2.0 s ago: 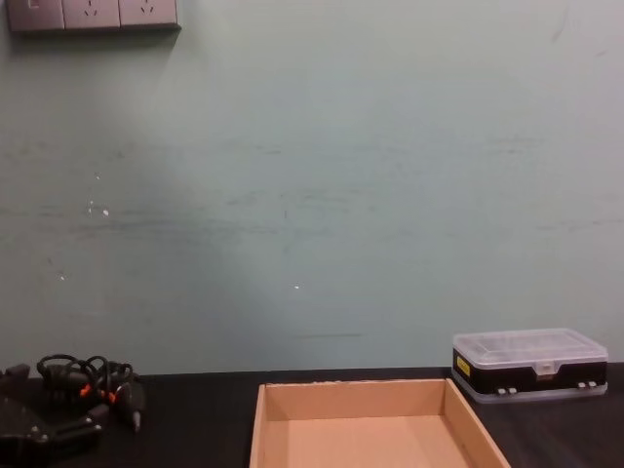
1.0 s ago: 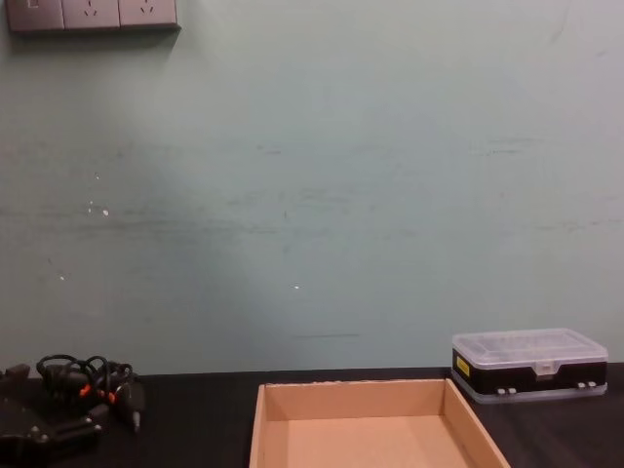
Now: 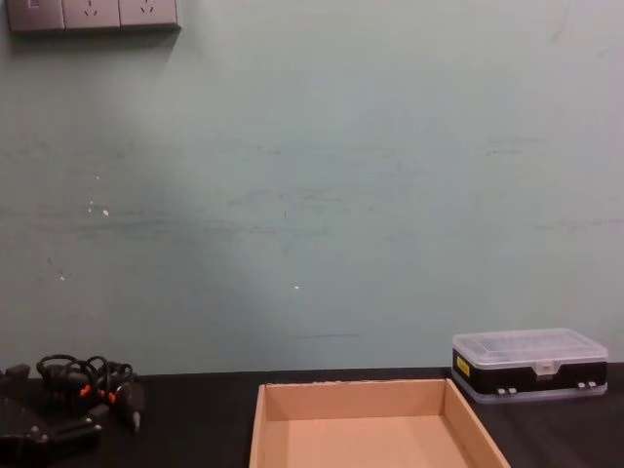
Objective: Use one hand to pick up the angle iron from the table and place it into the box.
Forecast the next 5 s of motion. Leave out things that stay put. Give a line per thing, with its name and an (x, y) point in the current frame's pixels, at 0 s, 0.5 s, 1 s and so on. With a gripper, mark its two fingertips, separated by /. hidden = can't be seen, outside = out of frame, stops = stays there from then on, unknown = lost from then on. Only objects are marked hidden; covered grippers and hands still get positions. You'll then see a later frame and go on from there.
silver metal angle bracket: hidden hidden hidden (429, 424) (430, 443) (431, 457) stops
right gripper: outside outside outside (413, 422)/(428, 412) (408, 424)/(433, 408) (408, 423)/(452, 397) (437, 416)/(515, 377) (483, 444)/(538, 393) outside outside outside

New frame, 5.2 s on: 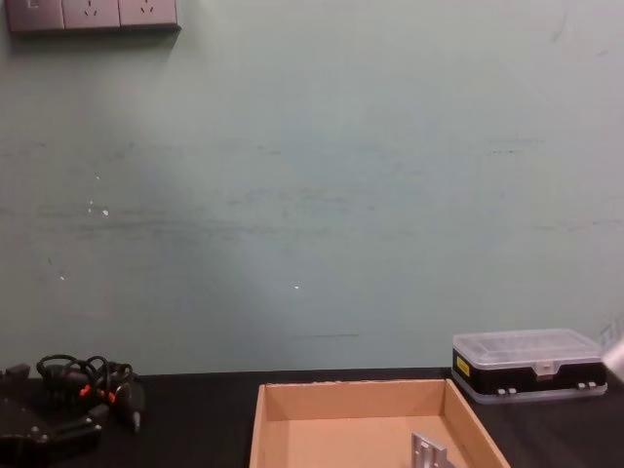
silver metal angle bracket: hidden hidden hidden hidden hidden hidden hidden (355, 431) (363, 441) (374, 453) (382, 462)
right gripper: outside outside outside outside outside outside outside (335, 428)/(355, 417) (335, 427)/(370, 410) (335, 427)/(389, 401) (338, 421)/(406, 388)

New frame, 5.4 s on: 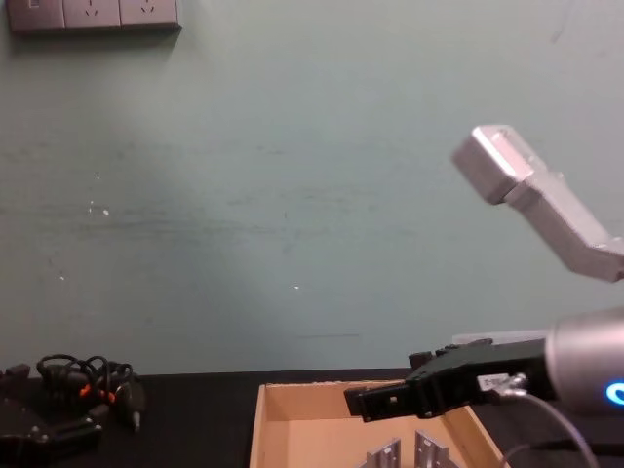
right gripper: (350, 402)/(414, 364) (361, 466)/(411, 409) (378, 466)/(414, 450) outside outside outside outside outside outside outside (335, 422)/(347, 413)

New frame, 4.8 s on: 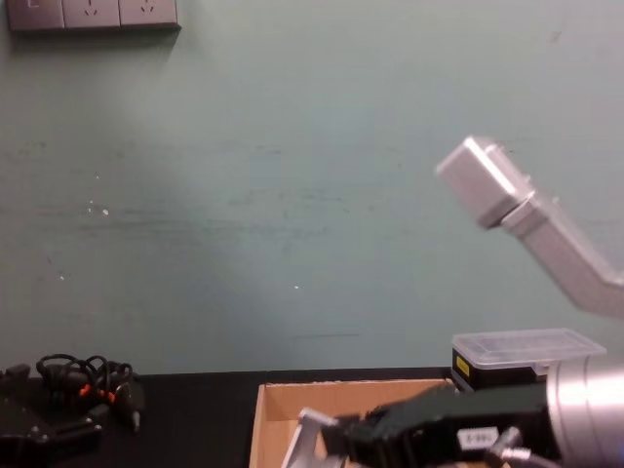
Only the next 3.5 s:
silver metal angle bracket: (314, 456) (332, 413) (314, 432) (315, 443) (317, 454) (318, 465) stops
right gripper: (327, 440)/(340, 429) (347, 395)/(358, 388) (324, 415)/(336, 407) (316, 411)/(346, 392) (308, 407)/(356, 377) (300, 403)/(366, 363) (380, 387)/(451, 344) (460, 372)/(536, 325)

